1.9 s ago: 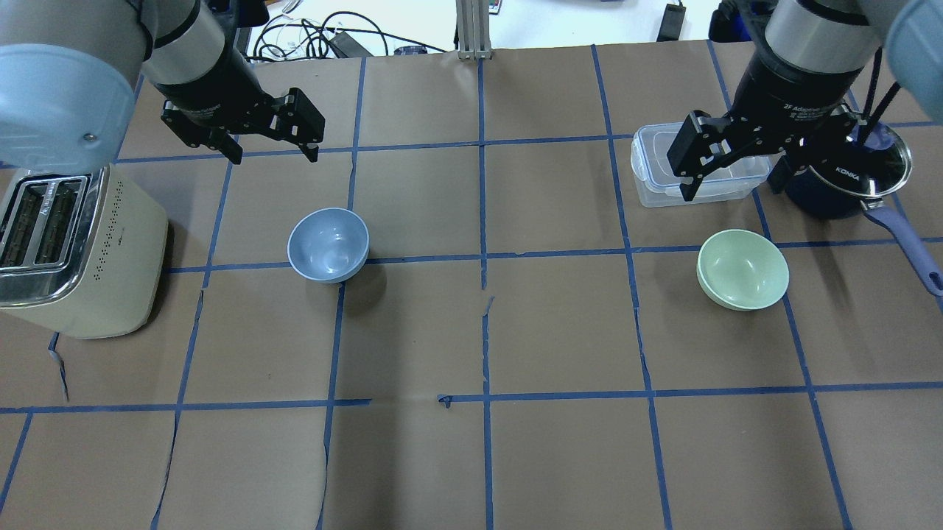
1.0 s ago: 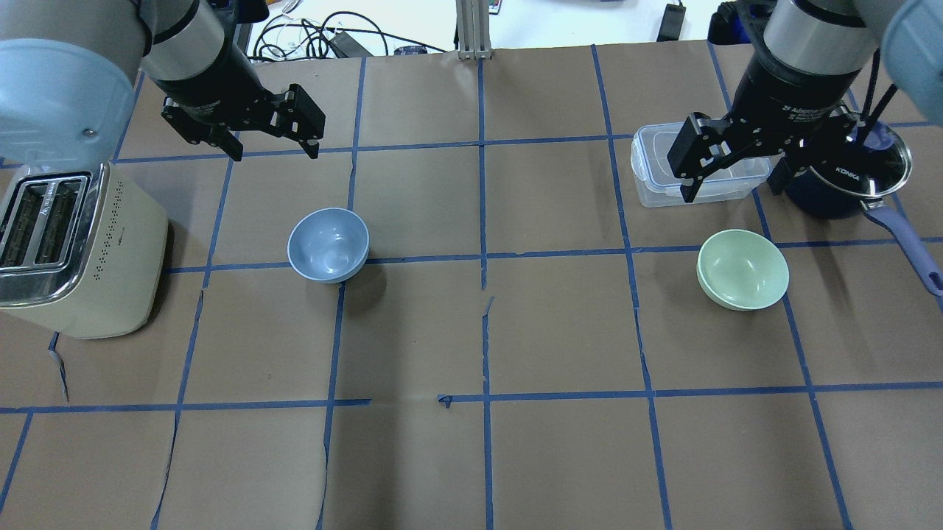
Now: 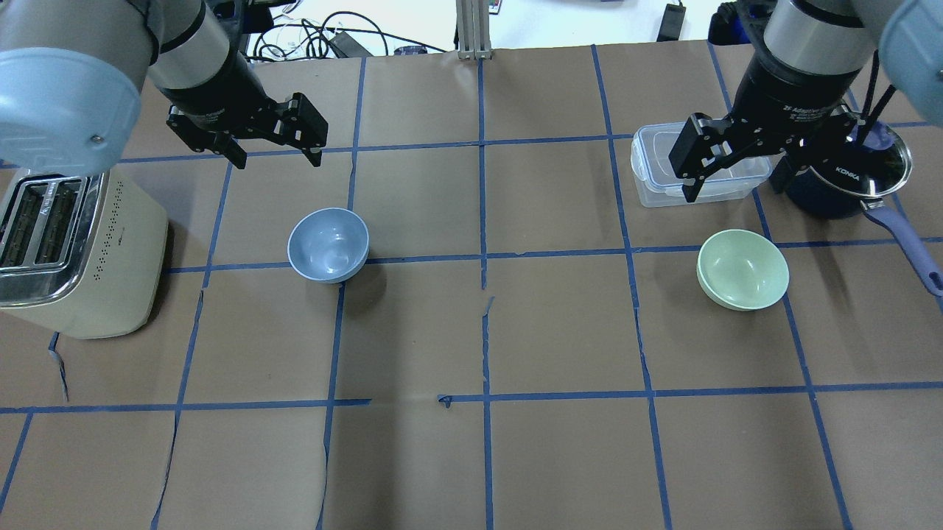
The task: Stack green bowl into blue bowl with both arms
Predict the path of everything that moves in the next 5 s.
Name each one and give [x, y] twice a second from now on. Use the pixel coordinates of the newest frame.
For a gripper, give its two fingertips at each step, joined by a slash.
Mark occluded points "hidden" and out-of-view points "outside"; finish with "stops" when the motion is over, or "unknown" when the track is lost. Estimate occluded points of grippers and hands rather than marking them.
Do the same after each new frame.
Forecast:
blue bowl: [329, 244] [329, 244] [329, 244] [329, 244] [329, 244] [333, 244] [370, 229] [448, 231] [501, 238] stops
robot's left gripper: [244, 164]/[313, 163] [241, 167]/[309, 165] [256, 201]/[318, 198] [276, 223]/[329, 222] [270, 233]/[318, 234] [299, 252]/[309, 252] [332, 239]/[335, 239] [425, 240]/[428, 239] [466, 252]/[469, 251] [468, 254]/[471, 253] [459, 254]/[469, 252]
robot's right gripper: [693, 195]/[773, 187] [692, 186]/[772, 178] [692, 185]/[772, 177] [690, 184]/[770, 177] [688, 185]/[768, 179] [695, 181]/[773, 175] [724, 175]/[798, 175] [708, 204]/[772, 207] [692, 227]/[751, 230] [682, 253]/[739, 256] [680, 275]/[725, 278]

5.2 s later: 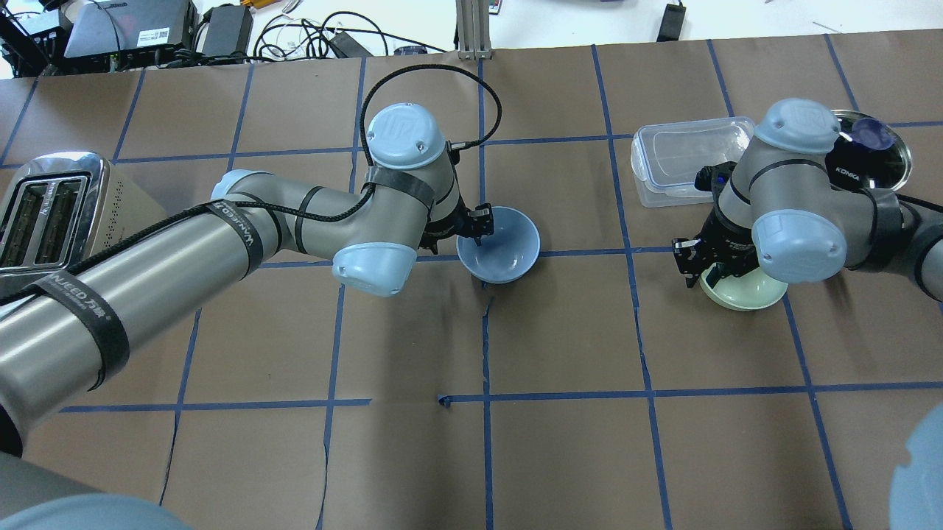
green bowl: [743, 269] [726, 248] [710, 226] [687, 205] [600, 195] [537, 198] [516, 214] [511, 225] [508, 233] [502, 239] [498, 239]
robot's left gripper: [444, 249]/[476, 242] [380, 215]/[436, 208] [280, 198]/[347, 195] [227, 167]/[302, 162] [221, 159]/[296, 154] stops
robot's right gripper: [689, 282]/[712, 284] [703, 273]/[708, 273] [707, 231]/[710, 231] [640, 197]/[643, 197] [549, 185]/[552, 185] [496, 194]/[498, 195] [476, 211]/[479, 212] [472, 222]/[474, 222] [472, 227]/[475, 227] [462, 217]/[481, 222] [487, 151]/[542, 163]

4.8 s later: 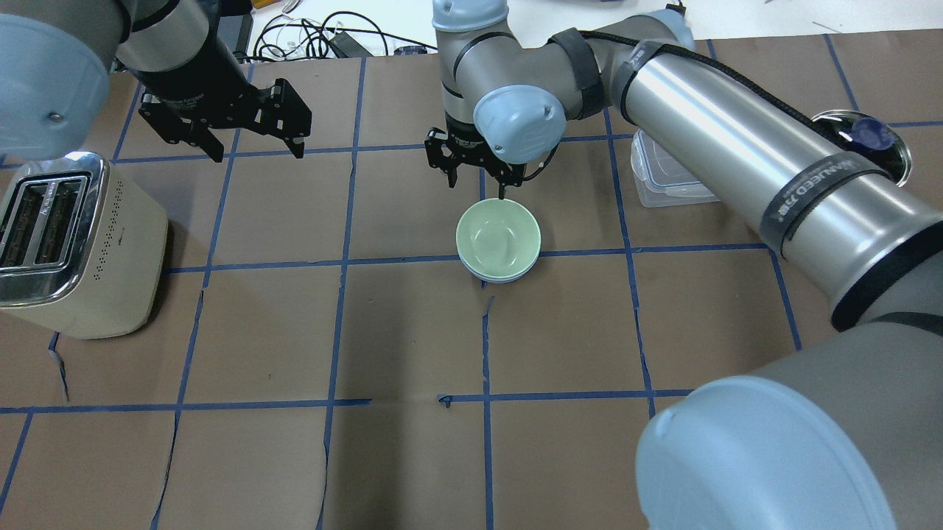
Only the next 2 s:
robot's right gripper: [460, 183]/[505, 194] [568, 107]/[629, 119] [675, 103]/[747, 107] [689, 140]/[765, 142] [661, 154]/[739, 151]

